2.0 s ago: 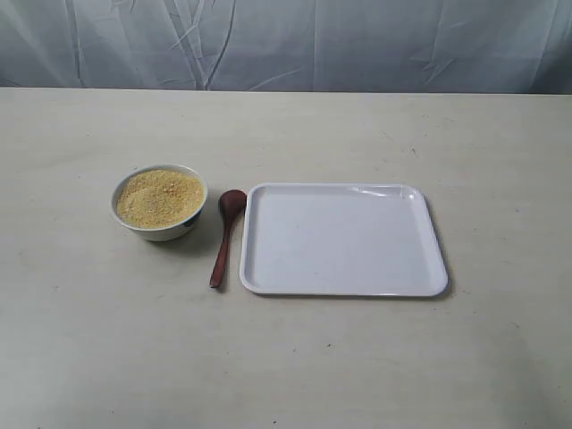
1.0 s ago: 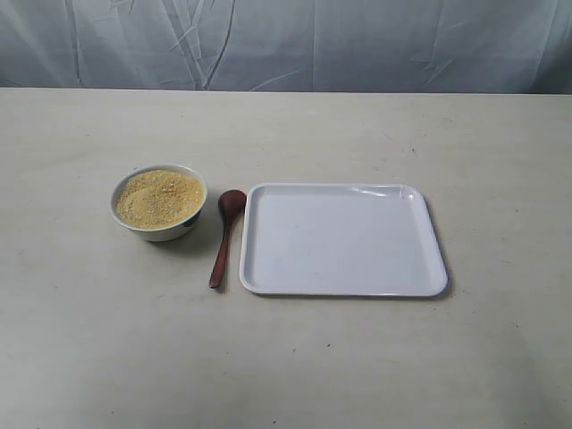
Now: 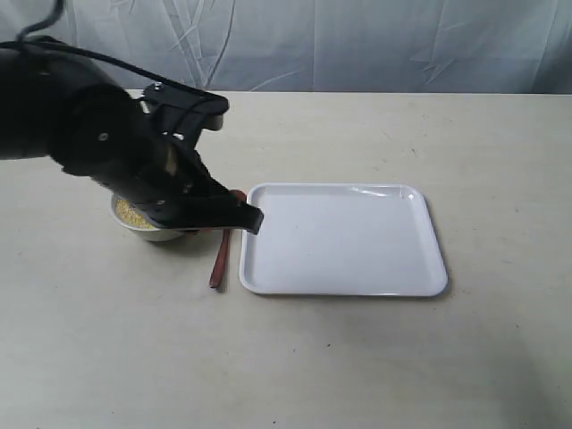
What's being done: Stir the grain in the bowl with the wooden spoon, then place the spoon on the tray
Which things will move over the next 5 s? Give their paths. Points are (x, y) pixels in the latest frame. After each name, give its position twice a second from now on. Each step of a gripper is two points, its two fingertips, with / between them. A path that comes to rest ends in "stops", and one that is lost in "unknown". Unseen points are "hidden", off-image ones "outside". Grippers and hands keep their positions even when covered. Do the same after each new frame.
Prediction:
dark wooden spoon: (227, 233) (227, 233) (227, 233) (227, 233) (224, 205) (192, 160) (129, 181) (132, 216) stops
robot's left gripper: (211, 225)/(212, 225) (221, 232)/(243, 240) (222, 227)/(245, 233) (218, 242)/(240, 247) (221, 245)/(229, 246) (198, 168)/(206, 171) (115, 196)/(123, 200) (126, 216)/(137, 223) (78, 158)/(111, 175) (52, 169)/(91, 161) (109, 264)/(143, 251)

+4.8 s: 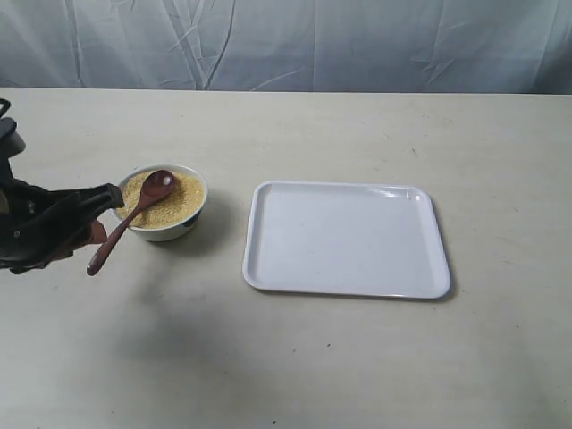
dark wooden spoon: (136, 216) (136, 216) (136, 216) (134, 213) (132, 210) (132, 210) (131, 206) (130, 198) stops
robot's left gripper: (70, 246)/(105, 231) (137, 266)/(137, 266) (136, 262)/(136, 262) (113, 256)/(113, 256) (108, 218)/(108, 218) (101, 255)/(101, 255) (116, 253)/(117, 253) (95, 228)/(95, 228) (96, 189)/(96, 189) (21, 180)/(21, 180) (44, 224)/(45, 216)

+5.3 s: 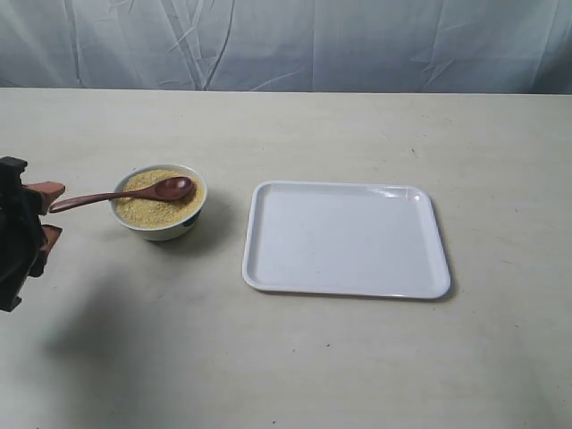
dark wooden spoon: (130, 194) (135, 195) (138, 194) (133, 181) (127, 167) (123, 148) (119, 122) (131, 157) (124, 138) (143, 164) (217, 178)
robot's left gripper: (55, 227)/(58, 184) (82, 216)/(85, 180) (82, 155)/(82, 148) (110, 76)/(114, 70) (99, 98)/(107, 97) (132, 124)/(139, 123) (113, 75)/(122, 76) (135, 126)/(142, 125) (110, 86)/(119, 86) (119, 119)/(127, 117) (125, 75)/(134, 75)

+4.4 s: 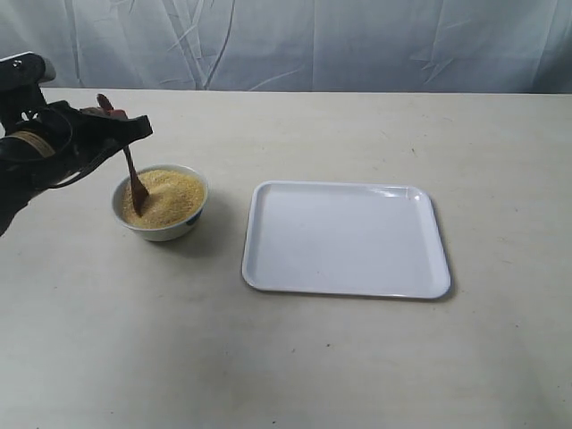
dark wooden spoon: (128, 161) (202, 175) (276, 189) (304, 201) (302, 212) (299, 223) stops
robot's left gripper: (118, 120)/(126, 118) (110, 95)/(118, 94) (282, 81)/(291, 84) (364, 180)/(371, 183) (352, 201)/(359, 205) (324, 190)/(350, 209) (243, 153)/(243, 154) (83, 160)/(83, 160) outside outside outside

